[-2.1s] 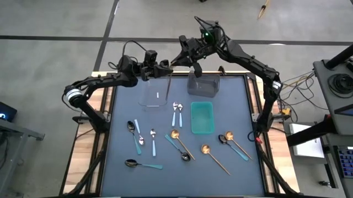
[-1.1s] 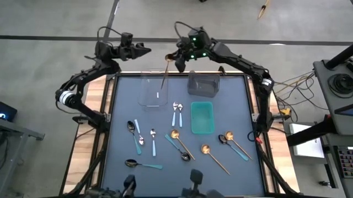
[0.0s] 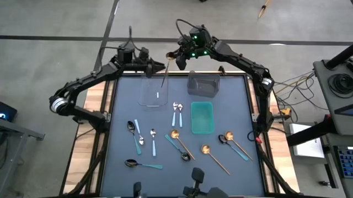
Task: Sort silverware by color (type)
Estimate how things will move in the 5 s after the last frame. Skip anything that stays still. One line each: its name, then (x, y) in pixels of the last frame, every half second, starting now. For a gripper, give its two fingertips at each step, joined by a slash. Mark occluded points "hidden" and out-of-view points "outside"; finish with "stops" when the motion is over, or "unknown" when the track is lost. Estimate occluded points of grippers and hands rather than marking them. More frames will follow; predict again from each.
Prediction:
gold spoon: (167, 69) (167, 69) (167, 69) (167, 69) (161, 74) (154, 81) (152, 84) (155, 86) (155, 88) (156, 89) (159, 90)
robot's left gripper: (164, 65)/(165, 67) (168, 66)/(170, 68) (170, 67)/(171, 68) (171, 66)/(171, 66) (170, 66)/(170, 66) (157, 80)/(157, 80) (154, 83)/(154, 83) (157, 85)/(157, 85) stops
robot's right gripper: (170, 55)/(170, 55) (170, 55)/(170, 55) (170, 55)/(170, 55) (170, 55)/(170, 55) (170, 56)/(171, 53) (173, 55)/(176, 51) (175, 57)/(177, 54) (178, 55)/(180, 51) stops

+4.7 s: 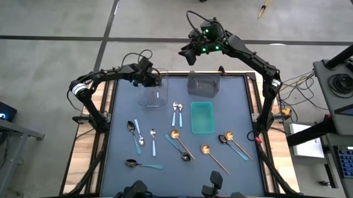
robot's left gripper: (156, 86)/(156, 86) (156, 84)/(157, 84) (159, 79)/(160, 80) (162, 87)/(163, 88) (154, 95)/(154, 96) (154, 87)/(154, 88) (154, 85)/(154, 86) stops
robot's right gripper: (179, 53)/(181, 50) (180, 54)/(182, 51) (185, 66)/(187, 63) (188, 85)/(191, 83) (185, 121)/(189, 118) (199, 142)/(201, 139) (220, 150)/(222, 146) (225, 151)/(226, 148) (229, 151)/(231, 147) (229, 148)/(232, 144) (229, 148)/(231, 145)

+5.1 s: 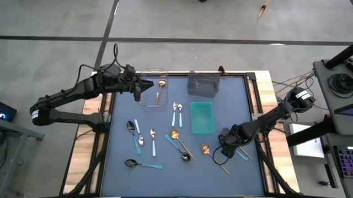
dark spoon with teal handle: (232, 147) (232, 147) (232, 147) (223, 140) (209, 124) (196, 111) (190, 96) (197, 84) (200, 79) stops
robot's left gripper: (153, 83)/(154, 84) (153, 82)/(154, 84) (153, 82)/(154, 83) (153, 82)/(154, 83) (153, 82)/(154, 83) (151, 81)/(152, 82) (149, 83)/(150, 84) (149, 84)/(149, 85) (148, 78)/(148, 79) stops
robot's right gripper: (229, 147)/(230, 145) (229, 146)/(229, 146) (229, 146)/(229, 146) (219, 140)/(219, 140) (205, 122)/(205, 122) (191, 111)/(191, 111) (184, 94)/(185, 94) (195, 84)/(195, 84) (201, 77)/(201, 77) (199, 78)/(199, 78) (200, 82)/(200, 82)

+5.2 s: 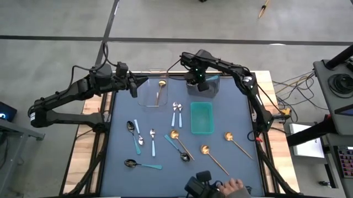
robot's left gripper: (147, 77)/(148, 78) (147, 77)/(148, 78) (147, 77)/(148, 78) (147, 77)/(148, 78) (147, 77)/(148, 78) (147, 77)/(148, 78) (146, 84)/(147, 85) (142, 99)/(143, 99) (141, 102)/(142, 103) (151, 113)/(151, 114) (161, 126)/(161, 127)
robot's right gripper: (199, 82)/(199, 82) (200, 83)/(200, 83) (200, 83)/(200, 83) (200, 84)/(200, 83) (200, 84)/(200, 83) (200, 84)/(200, 83) (199, 76)/(199, 75) (199, 78)/(200, 77) (199, 101)/(199, 100) (201, 118)/(201, 118) (207, 126)/(207, 125)

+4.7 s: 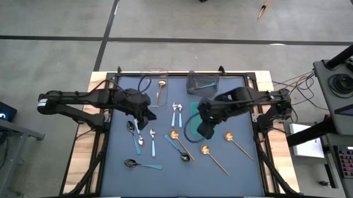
robot's left gripper: (156, 118)/(156, 119) (166, 130)/(166, 131) (166, 137)/(166, 138) (152, 139)/(152, 140) (153, 136)/(155, 137) (151, 134)/(156, 136) (150, 136)/(156, 138) (150, 139)/(155, 141) (150, 140)/(154, 141) (151, 141)/(153, 141) (151, 141)/(151, 141)
robot's right gripper: (204, 123)/(204, 122) (210, 125)/(210, 125) (213, 121)/(213, 120) stops

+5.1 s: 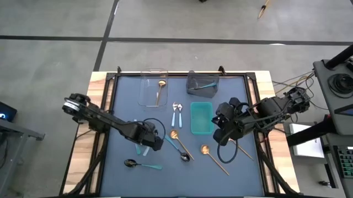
small silver spoon with light blue handle: (149, 143) hidden hidden hidden hidden hidden (169, 97) (170, 96) (176, 94) (200, 98) (206, 111)
robot's left gripper: (152, 140)/(152, 140) (160, 112)/(160, 112) (169, 98)/(169, 98) (169, 93)/(169, 93) (171, 91)/(171, 91) (171, 92)/(171, 92) (171, 92)/(171, 92) (171, 92)/(173, 94) (165, 88)/(172, 94) (142, 74)/(148, 79) (125, 71)/(131, 75)
robot's right gripper: (212, 121)/(212, 120) (196, 119)/(196, 118) (179, 109)/(179, 108) (179, 91)/(180, 90) (172, 92)/(176, 87) (169, 88)/(172, 84) (171, 85)/(171, 85) (172, 84)/(172, 84) (177, 80)/(177, 80) (200, 81)/(200, 81) (202, 98)/(202, 98)

